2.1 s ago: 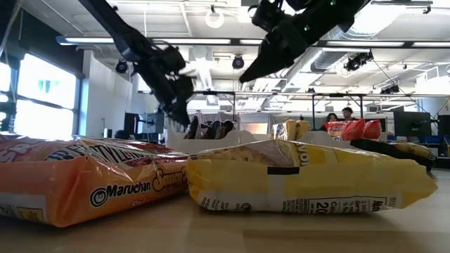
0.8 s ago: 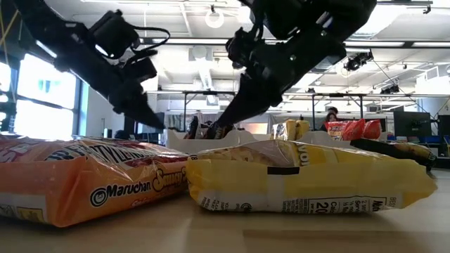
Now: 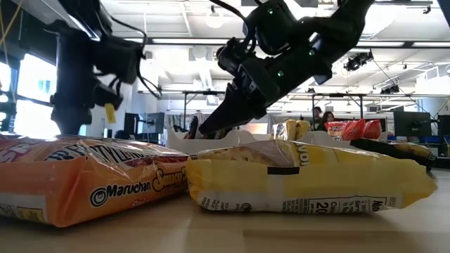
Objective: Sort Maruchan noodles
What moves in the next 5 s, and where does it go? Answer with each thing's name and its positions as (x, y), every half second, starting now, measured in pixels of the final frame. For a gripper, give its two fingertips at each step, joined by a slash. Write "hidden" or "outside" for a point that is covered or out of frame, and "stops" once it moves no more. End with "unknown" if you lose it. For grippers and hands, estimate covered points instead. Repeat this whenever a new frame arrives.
yellow ramen packet: hidden hidden hidden (229, 127) (237, 124) (244, 121) (248, 119) (245, 116) (252, 95) (269, 79) (272, 100)
robot's left gripper: (70, 138)/(69, 143) (60, 157)/(58, 162) (150, 145)/(150, 145) (225, 91)/(225, 91) (245, 85)/(245, 85) (246, 93)/(246, 93) (245, 91)/(245, 91) (244, 85)/(244, 85) (227, 76)/(227, 72) (204, 56)/(204, 54) (204, 56)/(204, 55)
robot's right gripper: (201, 130)/(201, 130) (201, 131)/(201, 131) (208, 125)/(208, 125) (223, 104)/(223, 104) (256, 77)/(256, 77) (258, 93)/(262, 95) (236, 111)/(259, 117) (236, 111)/(248, 113) (243, 86)/(247, 87) (273, 74)/(277, 76) (274, 109)/(279, 110)

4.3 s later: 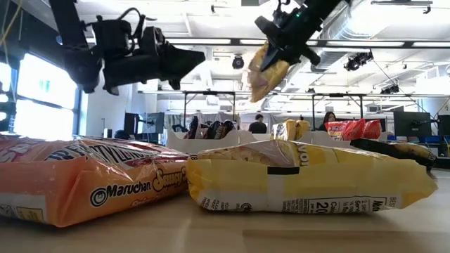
yellow ramen packet: (267, 71) (271, 92) (275, 112) (276, 127) (274, 133) (273, 137) stops
orange-red Saucy Noods packet: (83, 179) (83, 179) (83, 179) (83, 179) (83, 179) (83, 179) (83, 179) (83, 179) (83, 179) (83, 179) (86, 156)
robot's left gripper: (206, 59)/(205, 56) (204, 56)/(204, 55) (204, 56)/(204, 55) (204, 56)/(204, 55) (204, 56)/(204, 55) (204, 56)/(204, 55) (205, 56)/(204, 56) (206, 71)/(205, 70) (210, 92)/(210, 92) (131, 147)/(121, 135) (131, 170)/(114, 159)
robot's right gripper: (262, 71)/(266, 73) (275, 95)/(279, 97) (275, 119)/(279, 120) (270, 128)/(275, 129) (269, 130)/(274, 131) (269, 138)/(278, 138) (270, 112)/(278, 112) (248, 110)/(249, 110) (256, 111)/(256, 111) stops

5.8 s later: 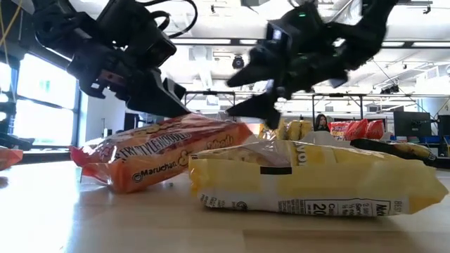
orange-red Saucy Noods packet: (163, 150) (167, 150) (171, 148) (181, 113) (225, 76) (241, 54) (243, 50) (243, 50) (243, 50) (242, 50) (235, 82)
robot's left gripper: (189, 115)/(189, 115) (193, 115)/(193, 115) (197, 104)/(196, 104) (178, 65)/(178, 63) (178, 74)/(177, 69) (209, 75)/(207, 63) (207, 66)/(201, 52) (202, 63)/(194, 45) (216, 53)/(208, 34) (216, 46)/(214, 42) (211, 68)/(211, 67)
robot's right gripper: (228, 85)/(228, 111) (187, 114)/(191, 150) (183, 131)/(183, 145) (185, 108)/(185, 112) (228, 66)/(229, 68) (245, 44)/(246, 45) (246, 42)/(247, 43) (246, 43)/(247, 44) (246, 43)/(246, 44) (246, 45)/(247, 48) (269, 32)/(273, 49)

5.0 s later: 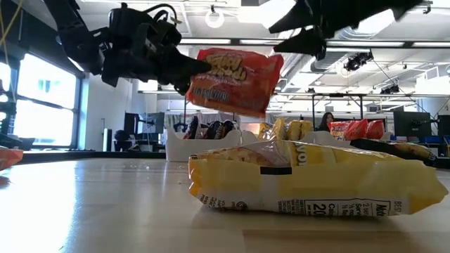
orange-red Saucy Noods packet: (235, 82) (236, 82) (236, 82) (251, 65) (333, 79) (335, 116) (334, 121) (333, 126) (335, 133) (337, 138) (337, 137)
robot's left gripper: (211, 68)/(211, 67) (211, 68)/(210, 67) (211, 68)/(210, 68) (205, 81)/(204, 77) (192, 70)/(191, 67) (192, 68)/(191, 66) (192, 68)/(191, 66) (192, 69)/(191, 66) (192, 69)/(191, 67) (192, 70)/(191, 67) (192, 74)/(191, 72)
robot's right gripper: (269, 32)/(273, 49) (238, 43)/(240, 64) (232, 70)/(234, 87) (248, 63)/(248, 64) (330, 82)/(330, 82) (333, 115)/(333, 115) (334, 127)/(334, 127) (333, 125)/(333, 125) (337, 139)/(337, 139) (336, 141)/(340, 140) (326, 120)/(336, 117)

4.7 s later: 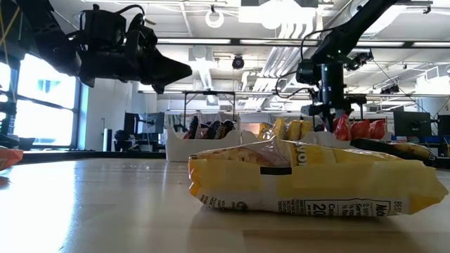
yellow ramen packet: (314, 180) (314, 180) (314, 180) (314, 180) (308, 174) (308, 173) (247, 164) (244, 165) (242, 165) (243, 163) (244, 156)
robot's left gripper: (192, 72)/(191, 69) (192, 75)/(191, 72) (191, 77)/(190, 75) (191, 75)/(189, 73) (193, 75)/(191, 72) (192, 79)/(190, 77) (200, 91)/(198, 87) (210, 137)/(203, 128) (226, 164)/(215, 155) (214, 169)/(213, 168) (223, 138)/(223, 138)
robot's right gripper: (331, 134)/(338, 132) (324, 114)/(333, 111) (311, 105)/(311, 105) (286, 93)/(286, 93) (263, 156)/(263, 156) (290, 132)/(290, 132) (265, 166)/(265, 166) (249, 160)/(249, 160) (249, 159)/(249, 159) (260, 129)/(260, 129) (273, 120)/(273, 128)

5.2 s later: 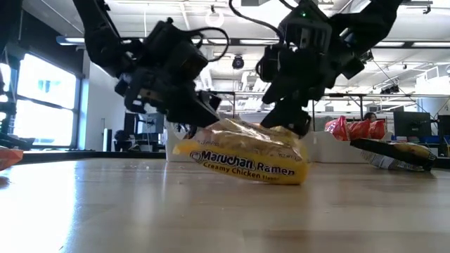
yellow ramen packet: (245, 152) (242, 142) (240, 139) (237, 140) (224, 138) (208, 138) (208, 137) (212, 136) (217, 135) (232, 131) (242, 126)
robot's left gripper: (222, 125)/(222, 125) (219, 104)/(219, 104) (222, 99)/(222, 99) (225, 102)/(225, 102) (228, 99)/(228, 99) (229, 98)/(229, 98) (229, 98)/(229, 98) (229, 100)/(229, 100) (231, 92)/(231, 92) (236, 85)/(236, 85) (236, 87)/(236, 87)
robot's right gripper: (264, 102)/(263, 124) (250, 96)/(245, 121) (254, 98)/(244, 131) (253, 101)/(246, 129) (253, 101)/(244, 126) (232, 105)/(231, 126) (222, 107)/(229, 133) (210, 122)/(218, 139) (232, 103)/(235, 126) (220, 119)/(223, 141) (227, 114)/(225, 133)

